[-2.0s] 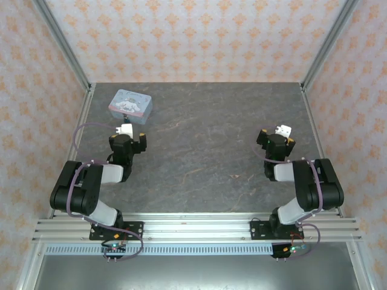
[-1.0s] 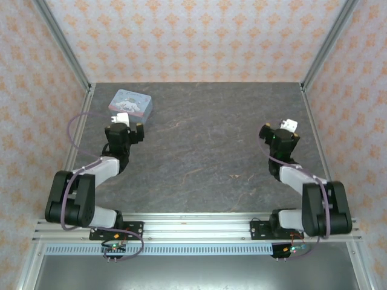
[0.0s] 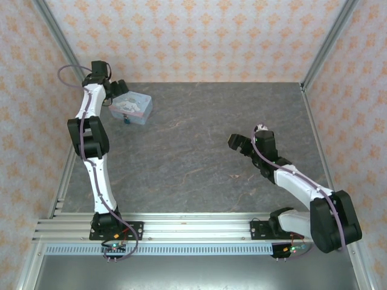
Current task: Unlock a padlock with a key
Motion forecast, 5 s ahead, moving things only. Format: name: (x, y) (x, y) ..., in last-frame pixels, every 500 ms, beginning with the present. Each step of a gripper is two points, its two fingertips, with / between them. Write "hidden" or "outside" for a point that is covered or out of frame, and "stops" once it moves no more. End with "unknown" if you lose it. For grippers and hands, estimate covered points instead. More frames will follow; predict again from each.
light blue cartoon tin box: (131, 107) (140, 110) (173, 132) (192, 145) (197, 147) (200, 146) stops
small teal padlock: (126, 120) (132, 120) (164, 142) (189, 159) (193, 162) (199, 162) stops
robot's left gripper: (107, 96)/(124, 88) (123, 95)/(140, 90) (157, 114)/(175, 114) (174, 141)/(193, 137) (168, 142)/(187, 136) (179, 145)/(197, 139) (183, 146)/(201, 140) (172, 138)/(191, 132) (168, 140)/(187, 134) stops
robot's right gripper: (228, 140)/(246, 141) (230, 139)/(249, 142) (240, 125)/(262, 128) (229, 140)/(247, 146) (216, 149)/(227, 154) (210, 142)/(217, 145) (208, 135)/(220, 141) (221, 143)/(236, 146) (220, 165)/(234, 167) (219, 174)/(231, 175) (220, 170)/(234, 169)

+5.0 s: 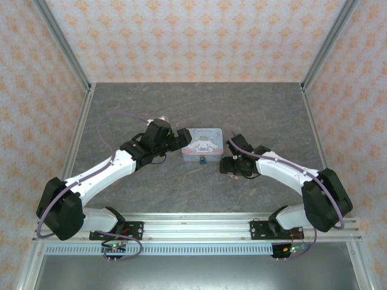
small metal keys on a ring: (234, 176) hidden hidden hidden (229, 182) (229, 182) hidden hidden hidden hidden (225, 182)
robot's right gripper: (220, 170)/(234, 169) (219, 178)/(232, 176) (214, 183)/(226, 180) (219, 182)/(229, 179) (219, 181)/(225, 179) (222, 179)/(222, 179) (222, 176)/(222, 176) (215, 178)/(224, 177) (215, 178)/(226, 177) (213, 181)/(224, 181) (214, 182)/(224, 181)

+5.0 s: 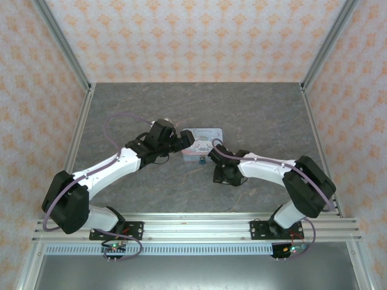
small metal keys on a ring: (225, 182) (220, 182) (220, 182) (225, 187) (224, 185) (223, 185) (220, 186) (221, 186) hidden (211, 181) hidden
robot's left gripper: (173, 145)/(191, 138) (173, 145)/(192, 138) (173, 145)/(192, 138) (173, 145)/(192, 138) (173, 145)/(192, 138) (174, 144)/(192, 138) (174, 145)/(193, 138) (175, 150)/(193, 142) (176, 151)/(193, 143) (183, 149)/(199, 141) (187, 149)/(202, 138)
robot's right gripper: (214, 182)/(224, 181) (216, 182)/(220, 181) (217, 181)/(217, 181) (217, 187)/(223, 186) (213, 183)/(224, 182) (214, 184)/(222, 184) (217, 184)/(217, 184) (217, 184)/(217, 184) (214, 181)/(214, 181) (211, 167)/(211, 167) (215, 168)/(215, 168)

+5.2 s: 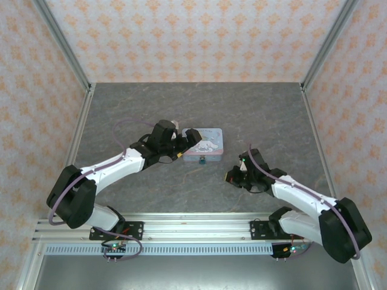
small metal keys on a ring: hidden (224, 185) (225, 188) (224, 188) (223, 188) hidden hidden (221, 189) (218, 185) hidden (216, 173)
robot's left gripper: (186, 149)/(201, 138) (186, 149)/(201, 138) (186, 149)/(201, 139) (186, 150)/(201, 140) (186, 150)/(201, 140) (186, 150)/(201, 140) (186, 150)/(201, 140) (186, 150)/(201, 140) (189, 156)/(204, 147) (202, 164)/(215, 157) (209, 165)/(216, 159)
robot's right gripper: (223, 179)/(223, 179) (223, 184)/(223, 184) (225, 185)/(225, 185) (220, 183)/(227, 185) (218, 184)/(228, 185) (217, 190)/(228, 188) (220, 190)/(227, 188) (220, 186)/(220, 186) (220, 188)/(220, 188) (219, 186)/(219, 186) (216, 176)/(216, 176)

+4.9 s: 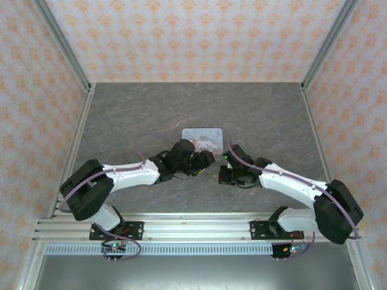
small metal keys on a ring: (216, 176) (216, 164) (216, 159) (216, 156) (216, 156) (216, 156) (216, 157) (216, 157) (217, 155) (218, 146) (217, 138)
robot's left gripper: (207, 166)/(216, 160) (208, 164)/(214, 159) (212, 159)/(216, 155) (212, 158)/(216, 154) (212, 157)/(216, 154) (214, 159)/(216, 156) (215, 158)/(217, 157) (217, 158)/(217, 158) (217, 157)/(217, 157) (217, 141)/(217, 141) (214, 137)/(214, 137)
robot's right gripper: (217, 179)/(217, 179) (216, 168)/(216, 168) (217, 158)/(217, 158) (216, 158)/(216, 158) (215, 156)/(215, 156) (215, 157)/(215, 157) (215, 157)/(215, 157) (215, 157)/(215, 157) (220, 149)/(223, 152) (227, 137)/(231, 141) (223, 130)/(225, 133)

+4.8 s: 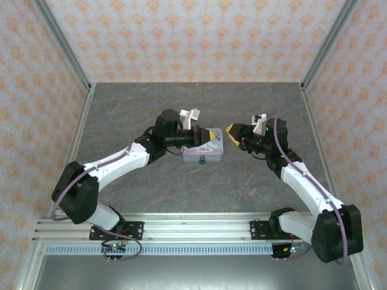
small metal keys on a ring: (218, 138) (217, 139) (221, 137) (221, 137) (220, 137) (223, 138) (223, 137) (224, 135) (225, 134) (225, 131) (224, 124)
robot's left gripper: (215, 137)/(215, 137) (214, 138)/(214, 138) (219, 137)/(219, 137) (219, 136)/(219, 136) (220, 135)/(220, 135) (203, 134)/(209, 128) (211, 129)/(213, 123) (218, 132)/(221, 127) (225, 130)/(226, 128) (225, 128)/(225, 128) (225, 122)/(225, 122)
robot's right gripper: (224, 131)/(227, 134) (220, 132)/(222, 134) (218, 133)/(219, 134) (218, 136)/(220, 137) (219, 136)/(219, 136) (225, 136)/(225, 136) (223, 136)/(223, 136) (224, 133)/(224, 133) (224, 133)/(224, 133) (231, 127)/(233, 131) (229, 128)/(230, 130)

